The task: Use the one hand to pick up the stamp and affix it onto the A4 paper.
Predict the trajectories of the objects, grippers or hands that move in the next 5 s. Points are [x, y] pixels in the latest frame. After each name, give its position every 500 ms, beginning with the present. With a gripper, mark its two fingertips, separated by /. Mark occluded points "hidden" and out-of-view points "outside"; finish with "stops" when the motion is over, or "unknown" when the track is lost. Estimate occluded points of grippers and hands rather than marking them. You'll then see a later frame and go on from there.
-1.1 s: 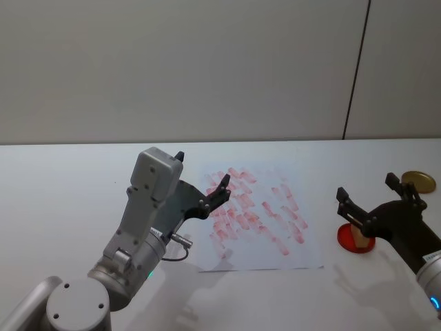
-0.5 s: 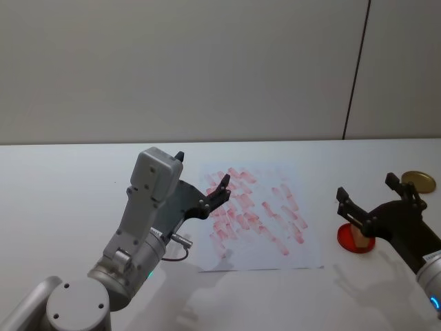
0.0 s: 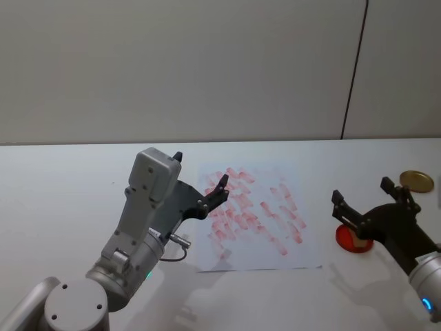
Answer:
wooden stamp: [359, 232] [359, 232] [359, 232] [359, 232] [358, 232] [359, 233] [362, 235] [362, 233] [353, 214] [323, 205] [285, 217]
robot's right gripper: [330, 203]/[374, 190] [329, 216]/[374, 210] [332, 222]/[377, 219] [331, 227]/[374, 226] [332, 231]/[360, 230] [345, 233]/[355, 233] [350, 237]/[360, 237] [351, 238]/[360, 239] [343, 213]/[353, 213] [309, 195]/[319, 194] [275, 220]/[284, 218]

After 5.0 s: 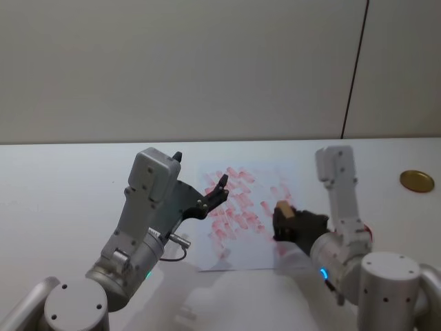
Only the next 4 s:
wooden stamp: [285, 217] [278, 234] [279, 232] [278, 232] [279, 220] [290, 190] [322, 187] [349, 210] [360, 222]
robot's right gripper: [275, 220]/[284, 218] [268, 237]/[277, 235] [271, 240]/[280, 238] [270, 242]/[279, 241] [267, 226]/[276, 224] [277, 186]/[286, 185] [311, 190]/[321, 189] [341, 213]/[351, 213] [349, 224]/[359, 224]

